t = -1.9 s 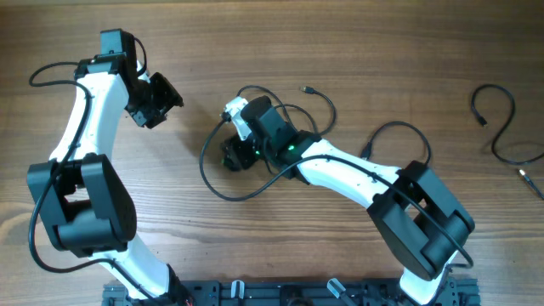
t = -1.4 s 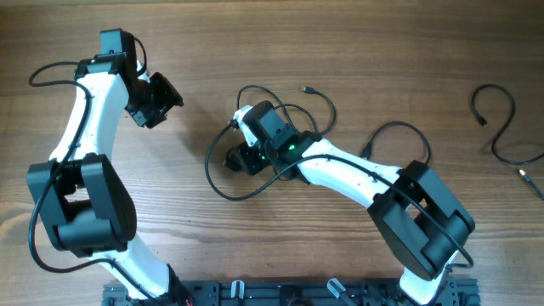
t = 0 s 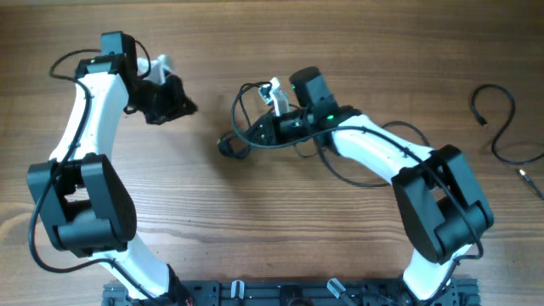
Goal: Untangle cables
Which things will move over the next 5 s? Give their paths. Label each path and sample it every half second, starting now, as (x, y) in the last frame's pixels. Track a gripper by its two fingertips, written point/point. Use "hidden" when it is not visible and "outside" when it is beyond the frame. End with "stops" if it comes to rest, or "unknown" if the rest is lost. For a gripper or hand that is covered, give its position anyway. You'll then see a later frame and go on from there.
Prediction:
long black cable: (327, 143) (333, 144) (338, 145) (338, 146) (338, 146) (337, 144) (336, 143) stops
short black cable: (275, 117) (284, 121) (292, 124) (292, 126) (292, 125) (290, 121) (288, 120) (286, 119) (284, 118) stops
robot's left gripper: (194, 109)/(195, 108) (231, 124)/(236, 127) (250, 138)/(260, 148) (249, 139)/(255, 145) (252, 143)/(252, 143) (252, 135)/(252, 135) (247, 127)/(247, 127) (241, 126)/(241, 126) (239, 124)/(239, 124) (238, 122)/(238, 122) (238, 120)/(238, 120)
robot's right gripper: (244, 138)/(244, 138) (251, 147)/(251, 147) (265, 142)/(265, 141) (264, 145)/(264, 145) (264, 145)/(265, 144) (264, 136)/(268, 136) (254, 129)/(256, 128) (256, 132)/(257, 132) (259, 118)/(263, 118) (234, 138)/(234, 138) (223, 142)/(223, 142)

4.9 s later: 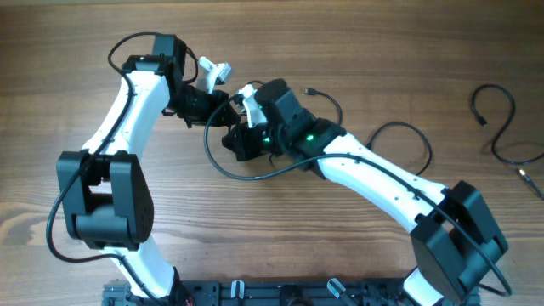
robot's right gripper: (223, 142)/(224, 142) (229, 134)/(230, 134) (225, 133)/(225, 133) (241, 127)/(241, 127) (224, 123)/(224, 123) (219, 139)/(219, 139) (228, 131)/(228, 131) (238, 131)/(238, 131) (252, 128)/(252, 128) (255, 132)/(255, 132) (240, 146)/(240, 146)

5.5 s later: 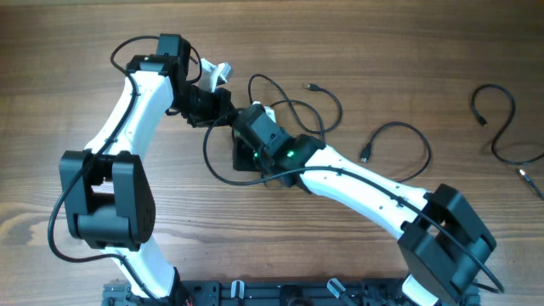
short black cable: (285, 112) (283, 114) (284, 117) (278, 116) (276, 116) (275, 114) (274, 112) (273, 110) (270, 107) stops
robot's left gripper: (239, 120)/(240, 120) (232, 122)/(232, 122) (245, 131)/(245, 131) (250, 130)/(250, 130) (248, 128)/(248, 128) (246, 125)/(246, 125) (247, 122)/(247, 122) (245, 121)/(245, 121) (231, 117)/(231, 117) (217, 119)/(229, 118) (196, 119)/(217, 113)
robot's right gripper: (239, 152)/(241, 152) (259, 129)/(273, 132) (262, 127)/(277, 130) (255, 132)/(273, 135) (246, 132)/(268, 130) (243, 124)/(266, 118) (255, 98)/(269, 97) (267, 93)/(281, 93) (275, 120)/(291, 122) (261, 94)/(277, 96) (243, 88)/(256, 88)

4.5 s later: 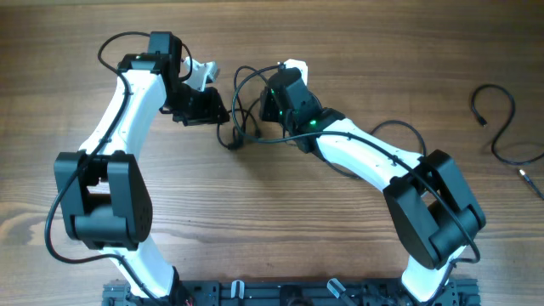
short black cable: (269, 108) (268, 109) (267, 111) (268, 113) (269, 117) (269, 120) (269, 124) (269, 127) (269, 128) stops
robot's left gripper: (217, 119)/(229, 118) (196, 119)/(217, 113) (195, 130)/(216, 119) (209, 132)/(226, 120) (222, 140)/(234, 129) (230, 143)/(236, 136) (230, 145)/(238, 136) (236, 153)/(242, 147) (217, 160)/(227, 149) (220, 167)/(233, 153) (235, 164)/(244, 155)
robot's right gripper: (261, 94)/(277, 96) (243, 88)/(256, 88) (239, 99)/(254, 98) (239, 115)/(254, 114) (242, 123)/(257, 122) (235, 131)/(252, 129) (239, 141)/(250, 140) stops

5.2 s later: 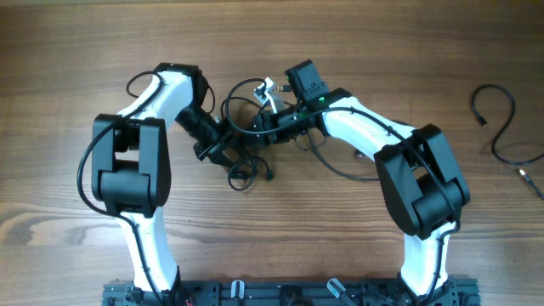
robot's left gripper: (239, 168)/(247, 160) (237, 168)/(244, 162) (234, 167)/(241, 161) (235, 160)/(235, 160) (232, 144)/(232, 144) (230, 143)/(230, 143) (228, 147)/(228, 147) (209, 139)/(209, 139) stops
robot's right gripper: (239, 141)/(250, 140) (240, 141)/(251, 139) (240, 140)/(252, 139) (262, 134)/(271, 135) (265, 117)/(276, 116) (246, 108)/(264, 107) (241, 117)/(259, 117) (222, 141)/(240, 138) (226, 137)/(242, 134) (213, 124)/(233, 118) (214, 137)/(232, 131)

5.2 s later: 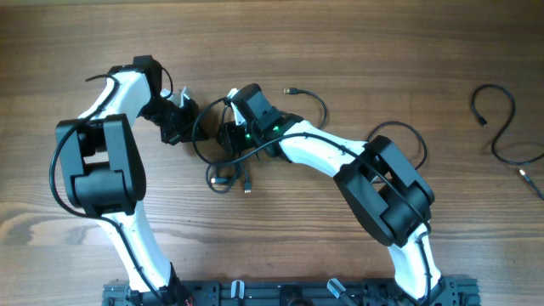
short black cable: (265, 131) (265, 131) (265, 131) (265, 131) (265, 131) (263, 124) (264, 123) (264, 123) (262, 122) stops
robot's left gripper: (208, 138)/(208, 137) (208, 138)/(208, 137) (208, 138)/(208, 137) (208, 138)/(208, 137) (208, 138)/(208, 137) (209, 144)/(215, 139) (221, 145)/(229, 134) (226, 142)/(229, 138) (222, 145)/(227, 137) (228, 146)/(234, 137) (225, 154)/(236, 137)
robot's right gripper: (217, 138)/(232, 133) (220, 137)/(229, 134) (222, 137)/(228, 136) (221, 141)/(227, 139) (225, 142)/(225, 142) (222, 124)/(222, 124) (225, 122)/(225, 122) (225, 122)/(225, 122) (225, 122)/(225, 122) (218, 118)/(218, 118) (219, 118)/(219, 117)

